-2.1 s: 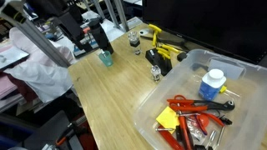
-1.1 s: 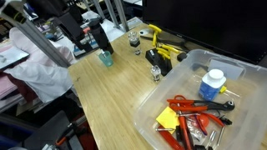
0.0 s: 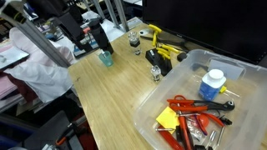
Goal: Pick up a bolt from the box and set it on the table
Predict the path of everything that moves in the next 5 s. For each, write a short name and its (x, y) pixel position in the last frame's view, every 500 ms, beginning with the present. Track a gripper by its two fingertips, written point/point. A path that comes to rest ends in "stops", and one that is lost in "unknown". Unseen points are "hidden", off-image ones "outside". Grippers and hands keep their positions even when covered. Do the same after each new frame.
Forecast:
robot gripper: (89, 50)/(99, 40) (89, 50)/(99, 40) (89, 50)/(99, 40) (89, 50)/(99, 40) (89, 50)/(99, 40) (89, 50)/(99, 40) (89, 50)/(99, 40) (89, 50)/(99, 40) (90, 51)/(100, 40) (94, 53)/(103, 41) (102, 61)/(110, 48)

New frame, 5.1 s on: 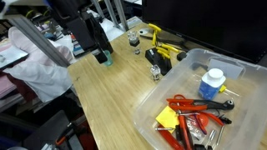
robot gripper: (103, 62)/(111, 48) (112, 77)/(120, 60) (123, 90)/(134, 69) (128, 97)/(141, 75) (133, 104)/(146, 80) (152, 123)/(163, 96) (166, 124)/(176, 97) (165, 123)/(176, 96) (162, 121)/(173, 95) (158, 118)/(170, 93) (156, 117)/(168, 93)

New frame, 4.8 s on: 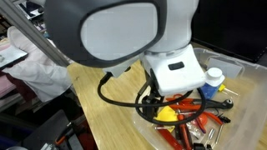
robot gripper: (156, 117)/(168, 92) (157, 118)/(168, 94) (157, 120)/(168, 97) (160, 124)/(170, 101) (163, 130)/(172, 106) (166, 135)/(175, 112) (172, 138)/(181, 115) (177, 138)/(185, 116) (178, 138)/(187, 117) (175, 138)/(183, 115) (173, 139)/(181, 115)

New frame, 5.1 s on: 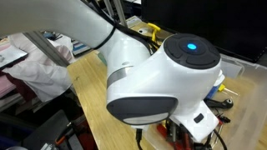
robot gripper: (173, 139)/(181, 115) (174, 138)/(181, 116) (175, 138)/(181, 116) (176, 137)/(181, 115) (177, 138)/(181, 115) (179, 137)/(182, 116) (179, 136)/(182, 116) (178, 133)/(181, 119) (178, 131)/(180, 122) stops

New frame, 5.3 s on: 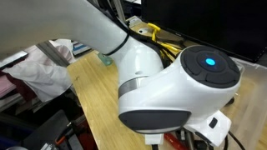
robot gripper: (178, 128)/(179, 125) (178, 124)/(179, 120) (178, 115)/(179, 111) (185, 111)/(185, 107) (191, 106)/(192, 102) (195, 96)/(196, 92) (200, 84)/(201, 81) (194, 61)/(194, 58) (145, 34)/(146, 31) (132, 55)/(133, 52) (123, 73)/(123, 70)

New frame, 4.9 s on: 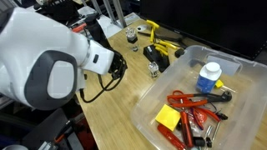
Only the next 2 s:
robot gripper: (123, 70)/(123, 67) (124, 81)/(124, 79) (125, 87)/(125, 85) (127, 92)/(128, 90) (126, 95)/(132, 83)

